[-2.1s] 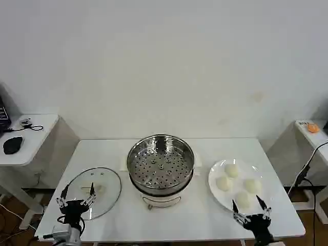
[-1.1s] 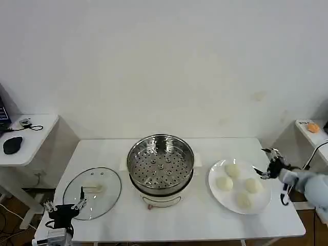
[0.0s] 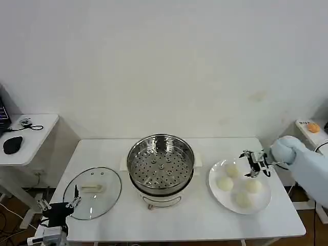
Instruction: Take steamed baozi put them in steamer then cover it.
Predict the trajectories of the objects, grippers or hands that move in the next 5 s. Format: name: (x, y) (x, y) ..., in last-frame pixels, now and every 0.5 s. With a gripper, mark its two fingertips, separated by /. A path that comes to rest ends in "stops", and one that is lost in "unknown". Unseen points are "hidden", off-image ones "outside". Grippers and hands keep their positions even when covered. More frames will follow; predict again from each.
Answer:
white baozi: (232, 171) (232, 171) (232, 171) (232, 171) (232, 171) (232, 171) (233, 162) (229, 146) (196, 128) (165, 137) (158, 145)
robot's left gripper: (52, 184)/(76, 183) (52, 184)/(76, 182) (52, 184)/(77, 182) (53, 184)/(77, 183) (52, 184)/(76, 183) (53, 183)/(77, 182) (51, 183)/(76, 182) (52, 182)/(77, 181) (49, 182)/(74, 181) (42, 183)/(67, 181) (39, 184)/(65, 181)
robot's right gripper: (238, 176)/(234, 161) (234, 178)/(229, 164) (236, 176)/(231, 162) (238, 180)/(233, 165) (234, 179)/(229, 165) (234, 178)/(230, 168) (236, 172)/(232, 161) (227, 145)/(223, 134) (188, 135)/(181, 123) (165, 147)/(155, 138) (163, 151)/(152, 145)

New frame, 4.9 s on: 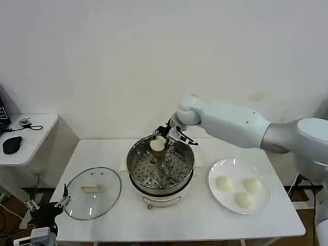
white baozi: (224, 183) (224, 183) (224, 183) (224, 183) (224, 183) (224, 183) (224, 183) (225, 182) (226, 180) (216, 167) (199, 146)
robot's left gripper: (39, 184)/(65, 181) (39, 183)/(65, 181) (42, 181)/(67, 180) (52, 175)/(76, 175) (54, 173)/(78, 174) (54, 176)/(78, 176) (54, 177)/(78, 177) (53, 177)/(77, 177) (52, 176)/(76, 176) (51, 175)/(75, 176) (51, 173)/(76, 173)
robot's right gripper: (163, 150)/(152, 144) (165, 153)/(150, 147) (172, 142)/(157, 134) (217, 145)/(205, 131) (234, 170)/(226, 154) (233, 187)/(226, 171) (228, 192)/(222, 176) (227, 193)/(221, 179) (227, 190)/(223, 178) (229, 171)/(225, 159) (206, 143)/(203, 129)

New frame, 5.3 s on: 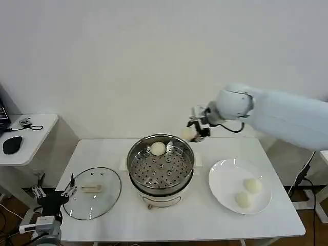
white baozi: (189, 133) (159, 147) (151, 155) (147, 161) (146, 164) stops
robot's left gripper: (48, 171)/(72, 171) (42, 169)/(68, 168) (40, 167)/(67, 167) (40, 167)/(67, 166) (41, 165)/(68, 165) (44, 166)/(70, 166) (50, 169)/(75, 169) (50, 171)/(75, 171) (50, 174)/(75, 173) stops
robot's right gripper: (181, 145)/(178, 131) (153, 158)/(152, 145) (145, 168)/(144, 155) (144, 173)/(143, 156) (150, 165)/(149, 148) (191, 159)/(186, 141) (237, 177)/(230, 159) (255, 199)/(246, 182) (252, 210)/(243, 193) (250, 212)/(242, 195) (248, 210)/(242, 196)

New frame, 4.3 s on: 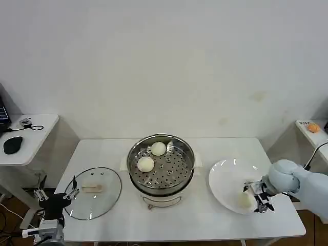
white baozi: (244, 200) (245, 200) (245, 199) (244, 185) (234, 156) (199, 140) (164, 154) (159, 169) (162, 176) (163, 179) (163, 179)
robot's left gripper: (50, 173)/(75, 173) (49, 174)/(74, 174) (49, 174)/(74, 173) (47, 172)/(73, 172) (46, 172)/(72, 172) (40, 171)/(66, 171) (40, 173)/(66, 172) stops
robot's right gripper: (251, 212)/(243, 195) (249, 210)/(242, 195) (247, 209)/(242, 197) (246, 195)/(242, 182) (237, 158)/(232, 146) (195, 148)/(189, 136) (164, 165)/(155, 154) (165, 177)/(154, 169) (168, 183)/(156, 177) (172, 185)/(155, 178) (173, 170)/(157, 160)

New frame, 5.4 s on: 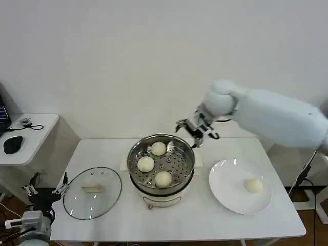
white baozi: (253, 186) (253, 186) (253, 186) (253, 186) (253, 186) (253, 185) (254, 183) (245, 158) (206, 133) (190, 138) (182, 150)
robot's left gripper: (40, 170)/(65, 170) (47, 168)/(72, 168) (51, 170)/(75, 170) (48, 171)/(72, 171) (49, 171)/(73, 172) (50, 171)/(74, 171) (49, 171)/(73, 171) (50, 168)/(74, 168) stops
robot's right gripper: (191, 149)/(179, 135) (237, 161)/(229, 145) (256, 184)/(249, 167) (261, 193)/(255, 177) (259, 195)/(254, 179) (255, 194)/(251, 180) (255, 192)/(252, 181) (247, 168)/(244, 157) (205, 138)/(203, 125) (173, 151)/(173, 139) (176, 164)/(176, 152)

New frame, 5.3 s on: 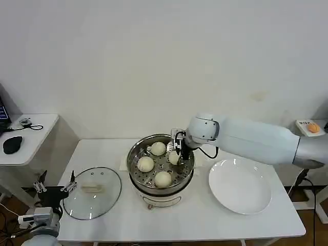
robot's left gripper: (49, 168)/(73, 168) (48, 169)/(71, 169) (46, 169)/(70, 169) (46, 171)/(70, 170) (55, 175)/(78, 176) (73, 178)/(88, 187) (86, 184)/(92, 196) (87, 179)/(92, 190) (89, 172)/(93, 184) (92, 177)/(92, 177) (90, 175)/(90, 175)
robot's right gripper: (175, 165)/(175, 153) (176, 168)/(175, 152) (172, 159)/(173, 142) (166, 138)/(173, 120) (195, 120)/(213, 109) (250, 149)/(272, 145) (264, 165)/(288, 164) (265, 172)/(289, 172) (265, 176)/(289, 176) stops

